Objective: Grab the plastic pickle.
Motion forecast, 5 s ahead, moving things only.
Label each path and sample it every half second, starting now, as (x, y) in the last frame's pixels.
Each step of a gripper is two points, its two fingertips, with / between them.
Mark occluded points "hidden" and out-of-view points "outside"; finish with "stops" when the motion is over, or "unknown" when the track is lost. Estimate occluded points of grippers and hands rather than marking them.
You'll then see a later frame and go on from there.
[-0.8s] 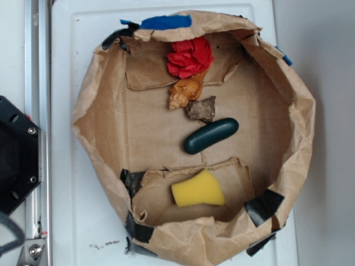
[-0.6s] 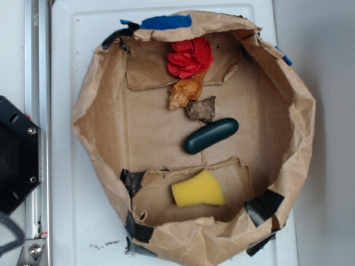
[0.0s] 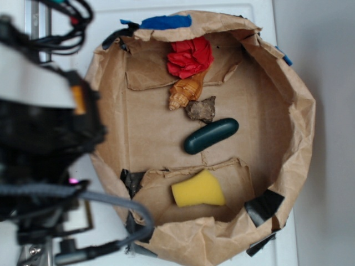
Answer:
dark green plastic pickle: (211, 136) (211, 136) (211, 136) hidden hidden (211, 136) (211, 136) hidden (233, 143) (236, 139) (239, 133)
brown rock: (201, 109) (201, 109) (201, 109) hidden hidden hidden hidden hidden (224, 114) (227, 110) (232, 107)
orange conch shell: (187, 90) (187, 90) (187, 90) (187, 90) (187, 90) hidden hidden (190, 85) (195, 81) stops
yellow sponge: (199, 190) (199, 190) (199, 190) (199, 190) (199, 190) (199, 190) (199, 190) (199, 189) (193, 200) stops
black robot gripper: (78, 209)/(78, 103) (154, 186)/(151, 84) (171, 174)/(172, 89) (193, 178)/(194, 96) (214, 181)/(207, 98) (221, 167)/(199, 95) (219, 161)/(196, 100) (218, 167)/(197, 105) (215, 179)/(202, 115) (213, 180)/(201, 116) (212, 172)/(197, 109)

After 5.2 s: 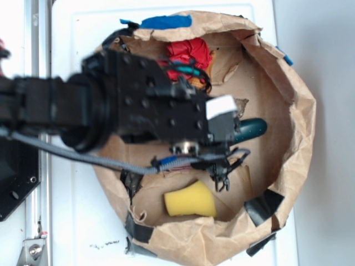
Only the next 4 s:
orange conch shell: (196, 83) (198, 83) (208, 80) (211, 74) stops
red crumpled paper: (188, 58) (189, 57) (194, 53) (203, 46) stops
black robot gripper: (211, 167)/(195, 105) (210, 164)/(192, 100) (214, 166)/(195, 100) (229, 161)/(213, 100) (233, 162)/(217, 100) (233, 163)/(219, 101) (236, 166)/(226, 106) (229, 153)/(223, 126) (199, 154)/(194, 130)

